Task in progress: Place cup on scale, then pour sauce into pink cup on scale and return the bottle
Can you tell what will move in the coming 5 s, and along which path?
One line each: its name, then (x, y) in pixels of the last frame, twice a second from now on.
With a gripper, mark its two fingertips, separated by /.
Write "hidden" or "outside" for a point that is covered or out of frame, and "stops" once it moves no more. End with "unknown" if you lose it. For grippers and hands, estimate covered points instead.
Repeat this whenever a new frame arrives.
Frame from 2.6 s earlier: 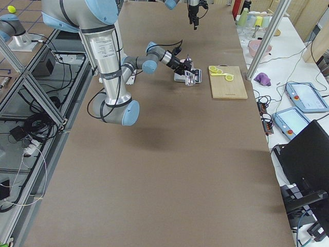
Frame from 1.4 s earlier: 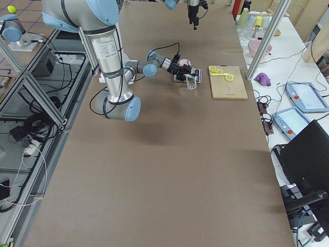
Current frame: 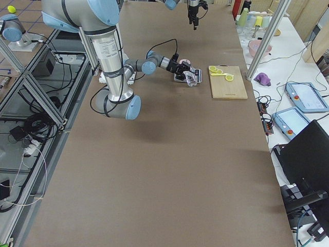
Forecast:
clear glass sauce bottle: (190, 77) (190, 76) (189, 74) (189, 73) (190, 72) (190, 72) (191, 72) (194, 76) (197, 80) (205, 91) (210, 99)
robot's right gripper: (191, 80)/(195, 73) (192, 78)/(195, 71) (192, 78)/(195, 70) (192, 78)/(195, 70) (191, 77)/(194, 70) (191, 75)/(195, 70) (193, 75)/(196, 73) (193, 75)/(196, 77) (199, 81)/(201, 85) (207, 91)/(209, 97) (212, 98)/(214, 105)

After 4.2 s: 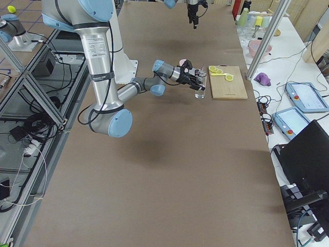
clear glass sauce bottle: (201, 84) (209, 96) (210, 102) (210, 106) (210, 108) (210, 109) stops
robot's right gripper: (203, 85)/(205, 89) (210, 96)/(212, 102) (212, 100)/(214, 107) (212, 106)/(213, 113) (212, 107)/(213, 114) (212, 106)/(213, 115) (211, 105)/(213, 116) (209, 107)/(210, 118) (203, 105)/(204, 116) (194, 105)/(195, 117) (184, 100)/(185, 112)

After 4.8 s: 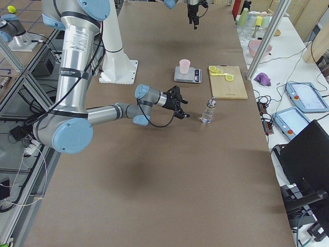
robot's left gripper: (190, 25)/(194, 30) (190, 25)/(194, 30) (190, 24)/(194, 29) (190, 23)/(194, 28) (196, 17)/(199, 22) outside/(203, 4) outside outside outside outside outside
robot's right gripper: (188, 104)/(190, 116) (183, 95)/(185, 108) (198, 95)/(201, 109) (212, 110)/(216, 125) (206, 132)/(211, 148) (191, 151)/(195, 168) (185, 154)/(188, 170) (183, 147)/(183, 164) (181, 147)/(180, 164) (177, 144)/(176, 161) (176, 143)/(175, 160)

